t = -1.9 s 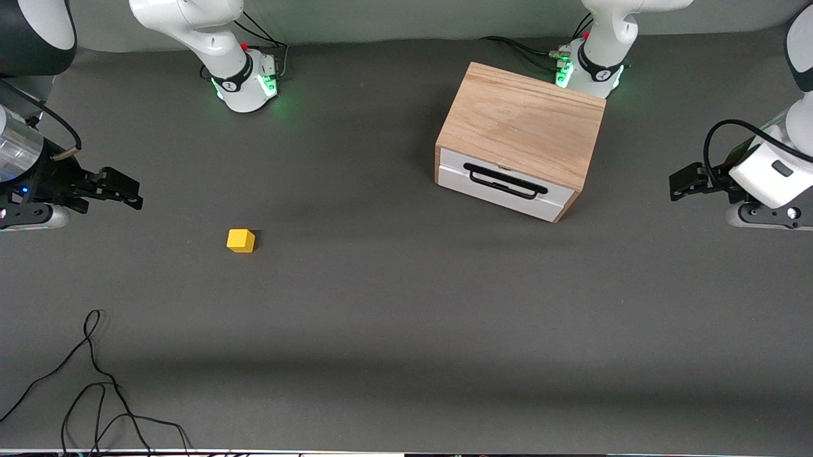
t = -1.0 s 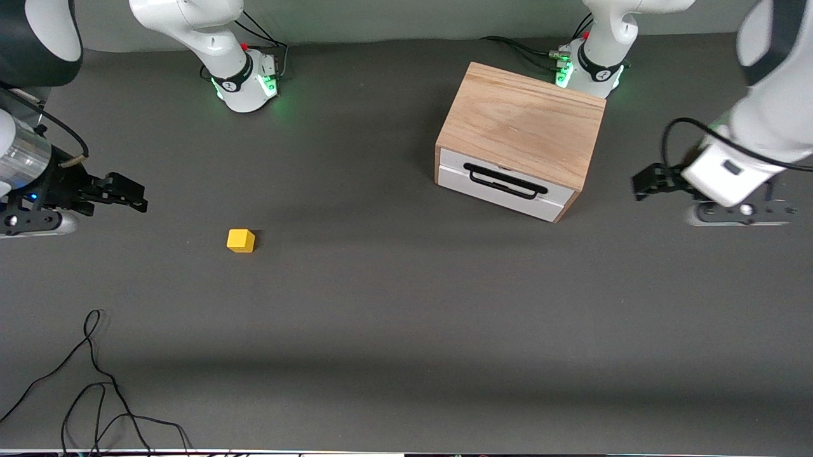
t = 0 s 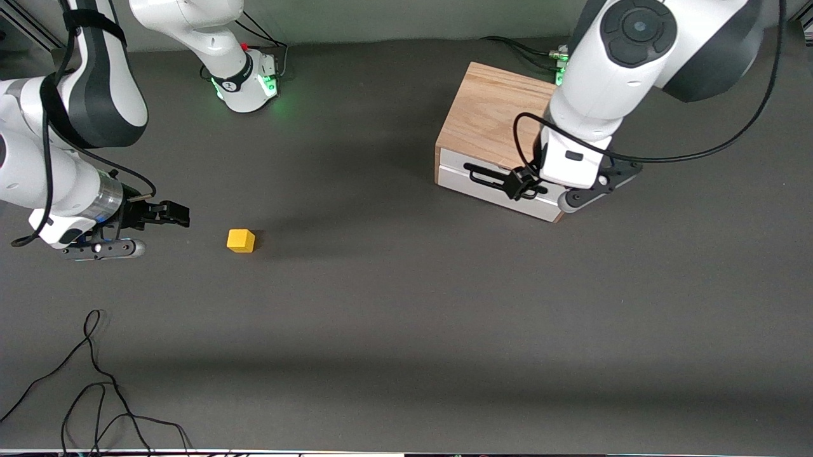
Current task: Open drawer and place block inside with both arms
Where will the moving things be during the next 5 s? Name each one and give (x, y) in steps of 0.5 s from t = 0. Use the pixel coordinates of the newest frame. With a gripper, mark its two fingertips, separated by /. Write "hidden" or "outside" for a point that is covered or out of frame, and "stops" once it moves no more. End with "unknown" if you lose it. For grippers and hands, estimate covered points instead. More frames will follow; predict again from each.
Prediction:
robot's left gripper: (516, 197)/(557, 174) (494, 193)/(522, 160) (497, 178)/(520, 140) (490, 189)/(511, 153) (484, 210)/(503, 176) (485, 215)/(504, 182) (487, 216)/(505, 184) (488, 215)/(505, 184) (486, 218)/(503, 187) (484, 222)/(501, 191) (478, 234)/(495, 202)
robot's right gripper: (144, 225)/(186, 223) (159, 230)/(198, 227) (181, 235)/(217, 232) (197, 239)/(231, 237) (214, 242)/(247, 239) (221, 243)/(252, 240) (228, 244)/(252, 242) stops

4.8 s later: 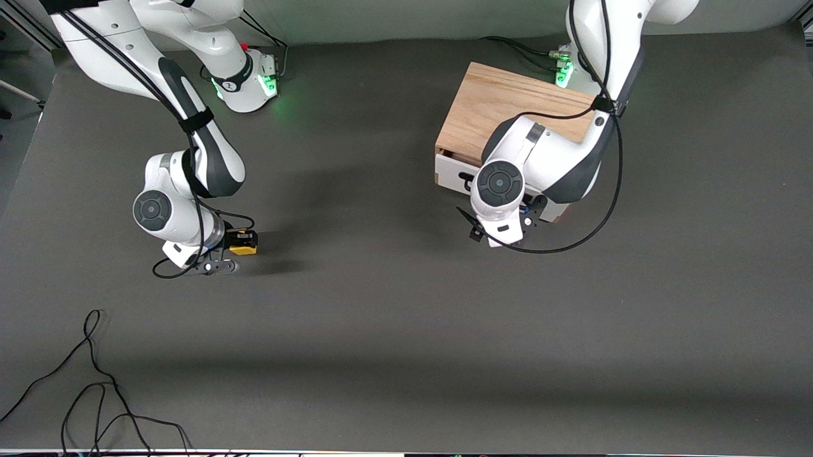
yellow block: (243, 242) (227, 239) (211, 236) (195, 233) (178, 229) (189, 229) (204, 228) (227, 231) (235, 233) (260, 232) (279, 228)
white-fronted drawer with black handle: (503, 187) (502, 188) (501, 189) (501, 190) (500, 191) (499, 192) (498, 195) (496, 197) stops
robot's left gripper: (480, 229)/(498, 198) (474, 241)/(491, 209) (471, 247)/(488, 215) (480, 235)/(498, 203) (480, 237)/(497, 205) (476, 243)/(493, 211) (473, 250)/(490, 218) (468, 258)/(485, 226) (459, 272)/(476, 240) (459, 273)/(477, 240) (502, 281)/(521, 245)
robot's right gripper: (233, 246)/(252, 244) (233, 245)/(251, 244) (219, 246)/(239, 244) (185, 237)/(209, 235) (165, 232)/(190, 229) (180, 233)/(206, 229) (187, 232)/(213, 228) (216, 235)/(242, 232) (220, 237)/(246, 234) (249, 233)/(275, 231) (257, 233)/(283, 232)

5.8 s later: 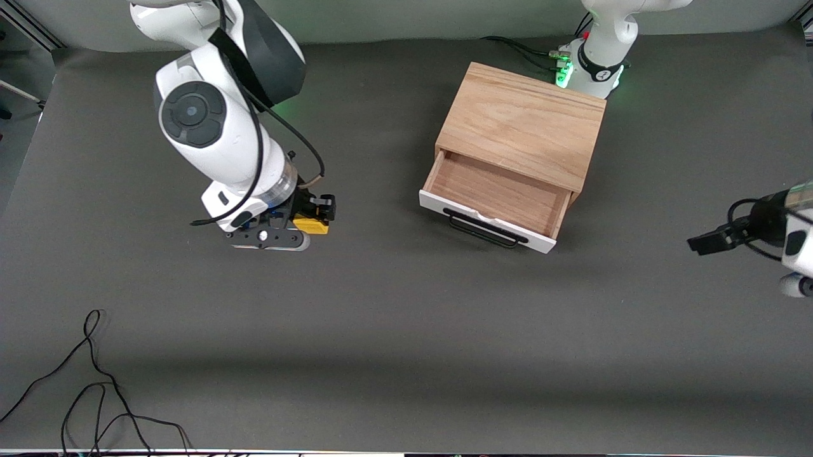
yellow block: (311, 221) (356, 211) (402, 195) (432, 192) (449, 190) (466, 188) (471, 190) stops
robot's left gripper: (693, 244)/(738, 225) (699, 208)/(750, 199) (697, 200)/(751, 198) (691, 197)/(745, 198) stops
robot's right gripper: (300, 220)/(326, 221) (343, 209)/(369, 212) (394, 189)/(419, 194) (422, 189)/(447, 193) (442, 187)/(465, 192) (457, 183)/(479, 187) (459, 186)/(480, 190) (461, 189)/(481, 194) (464, 191)/(484, 195) (454, 191)/(490, 199) (460, 189)/(496, 196)

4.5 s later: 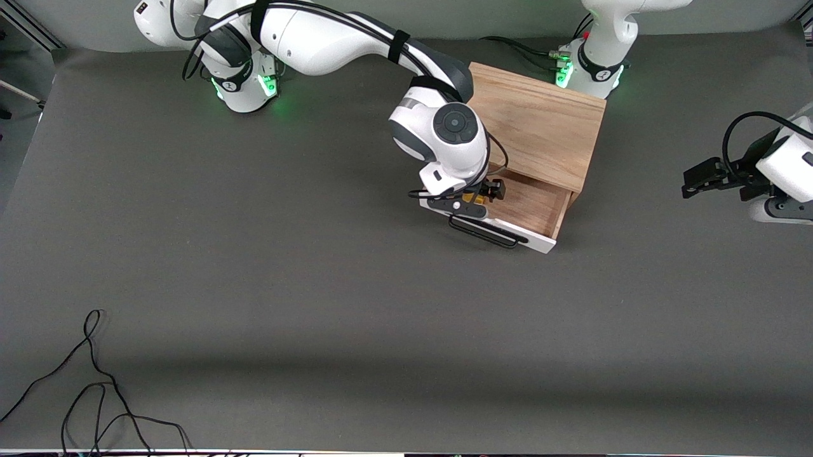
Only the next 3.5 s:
robot's right gripper: (455, 191)/(490, 199) (460, 189)/(496, 196) (445, 173)/(485, 181) (388, 177)/(431, 190) (286, 189)/(332, 200) (198, 190)/(244, 200) (124, 197)/(166, 204) (106, 184)/(147, 187)

